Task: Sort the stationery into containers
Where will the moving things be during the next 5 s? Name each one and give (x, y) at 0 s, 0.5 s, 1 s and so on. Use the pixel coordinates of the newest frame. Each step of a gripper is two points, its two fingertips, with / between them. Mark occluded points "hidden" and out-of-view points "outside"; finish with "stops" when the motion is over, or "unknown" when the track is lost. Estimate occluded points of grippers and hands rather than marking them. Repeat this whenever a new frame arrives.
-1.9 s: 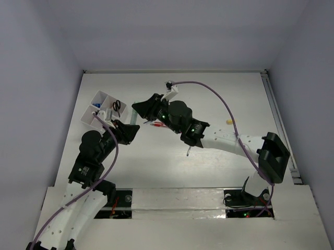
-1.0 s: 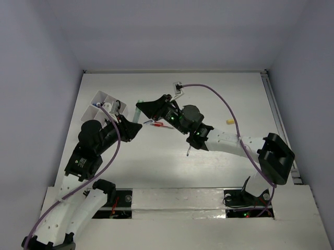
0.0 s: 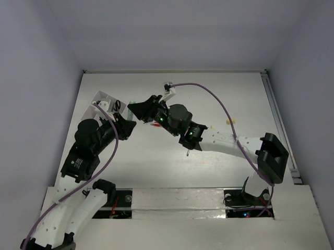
green highlighter: (130, 113) (136, 119) (139, 121) (135, 123) (124, 123) (110, 116) (101, 112) hidden hidden hidden hidden
robot's left gripper: (132, 119)/(135, 120) (138, 128)/(140, 128) (143, 125)/(145, 126) (130, 117)/(140, 120) (100, 120)/(121, 122) (95, 116)/(117, 116) (95, 116)/(116, 116) (96, 116)/(117, 116) (99, 115)/(120, 116) (132, 116)/(148, 121) (143, 121)/(156, 128)
robot's right gripper: (128, 109)/(130, 109) (132, 120)/(134, 119) (137, 118)/(140, 117) (134, 116)/(136, 115) (119, 116)/(122, 115) (100, 104)/(102, 103) (99, 106)/(101, 105) (96, 112)/(104, 108) (126, 101)/(132, 98) (210, 126)/(220, 129) (211, 133)/(221, 134)

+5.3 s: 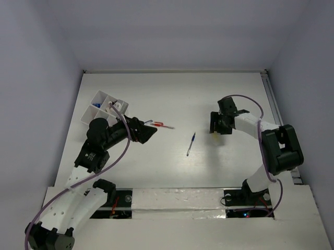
yellow highlighter: (214, 135) (213, 133) (196, 124) (166, 117) (153, 119) (149, 120) (148, 121) stops
yellow highlighter cap: hidden hidden hidden (231, 122) (231, 122) (231, 122) hidden (231, 122) (231, 122) (230, 122) (190, 120)
robot's left gripper: (144, 122)/(157, 128) (148, 124)/(160, 130) (152, 127)/(162, 132) (152, 126)/(160, 129) (152, 125)/(157, 126) (152, 124)/(154, 125) (151, 125)/(153, 126) (152, 127)/(153, 128) stops
robot's right gripper: (210, 132)/(221, 133) (214, 132)/(216, 132) (196, 110)/(200, 110) (162, 116)/(165, 115) (150, 116)/(153, 115) (147, 117)/(150, 116) (181, 101)/(189, 101) (224, 121)/(234, 127) (227, 118)/(234, 123) (230, 120)/(232, 121) (189, 119)/(191, 119)

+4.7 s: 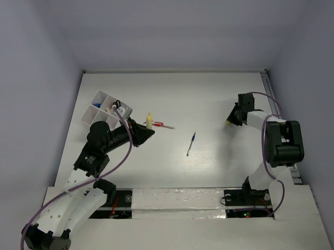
yellow highlighter: (149, 125) (147, 123) (143, 120) (139, 117) (139, 117) (139, 117) (139, 117) (139, 117) (138, 118) stops
yellow highlighter cap: (230, 122) (190, 120) hidden hidden hidden hidden (173, 141) (173, 141) (173, 140) (176, 138) hidden
robot's left gripper: (153, 129)/(154, 130) (148, 126)/(149, 127) (143, 122)/(144, 122) stops
robot's right gripper: (228, 120)/(230, 121) (174, 131)/(176, 129) (173, 147)/(176, 144) (173, 145)/(180, 139) (168, 159)/(177, 154) (169, 152)/(179, 148) (167, 144)/(178, 140) (171, 141)/(177, 139) (171, 139)/(178, 136) (176, 136)/(179, 135) (178, 138)/(181, 137)

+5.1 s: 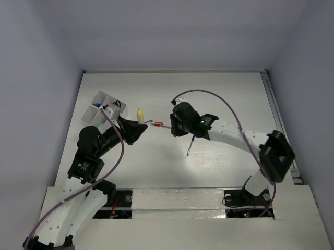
yellow highlighter: (141, 120) (152, 120) (156, 122) (156, 123) (156, 123) (156, 123) (157, 126) (158, 127) (160, 127) (154, 124) (131, 112)
yellow highlighter cap: hidden (159, 107) (158, 99) (157, 102) (155, 105) (155, 109) (158, 113) (161, 113) (164, 114) (156, 110) (132, 100)
robot's left gripper: (145, 123)/(147, 124) (158, 124)/(159, 125) (161, 127)/(161, 129) (161, 127)/(161, 128) (160, 127)/(161, 128) (160, 127)/(160, 129) (161, 130)/(161, 131) (161, 130)/(161, 132) (163, 131)/(163, 132) (158, 127)/(158, 129) (123, 124)/(139, 130)
robot's right gripper: (172, 131)/(175, 130) (158, 104)/(159, 103) (156, 96)/(156, 95) (155, 101)/(154, 99) (153, 105)/(153, 103) (154, 109)/(153, 108) (157, 115)/(156, 113) (159, 116)/(159, 114) (161, 117)/(161, 116) (152, 111)/(153, 109) (125, 99)/(126, 98)

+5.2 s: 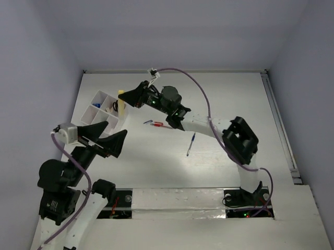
yellow highlighter: (121, 107) (115, 110) (108, 113) (102, 116) hidden hidden (106, 125) hidden hidden hidden hidden
yellow highlighter cap: (121, 95) (114, 99) (108, 103) (101, 106) hidden hidden hidden hidden hidden hidden hidden
blue pen: (191, 144) hidden hidden hidden (191, 144) (191, 144) (191, 144) (193, 143) (179, 123) (158, 114) (151, 116)
robot's left gripper: (108, 120)/(127, 128) (107, 114)/(127, 119) (109, 112)/(129, 117) (110, 112)/(130, 117) (108, 111)/(129, 117) (115, 111)/(135, 116) (131, 115)/(148, 121) (137, 118)/(150, 122) (146, 121)/(154, 126) (149, 122)/(156, 126) (150, 122)/(154, 124)
robot's right gripper: (119, 94)/(121, 94) (101, 92)/(103, 92) (101, 98)/(103, 97) (98, 108)/(102, 106) (100, 112)/(107, 107) (152, 106)/(155, 105) (191, 133)/(200, 132) (192, 137)/(194, 137) (185, 127)/(185, 127) (156, 105)/(156, 105) (150, 107)/(150, 107)

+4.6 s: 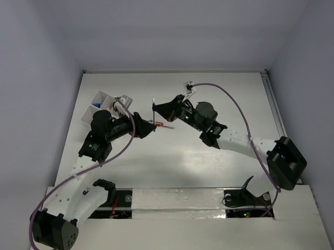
blue pen: (154, 115) (150, 116) (146, 117) (140, 115) (135, 115) stops
blue pen cap: (148, 122) (148, 122) (148, 122) (148, 122) (148, 122) (148, 122) (147, 122) (144, 123) (141, 123) hidden hidden
robot's left gripper: (148, 122)/(155, 125) (151, 122)/(153, 123) (150, 122)/(151, 122) (141, 118)/(142, 119) (138, 119)/(139, 119) stops
robot's right gripper: (154, 105)/(154, 105) (148, 108)/(148, 108) (148, 109)/(150, 108) (159, 108)/(159, 108) (149, 117)/(154, 117) (147, 121)/(152, 120) (146, 121)/(152, 120) (140, 121)/(146, 120) (134, 125)/(138, 123) (129, 126)/(139, 122) (134, 126)/(140, 124)

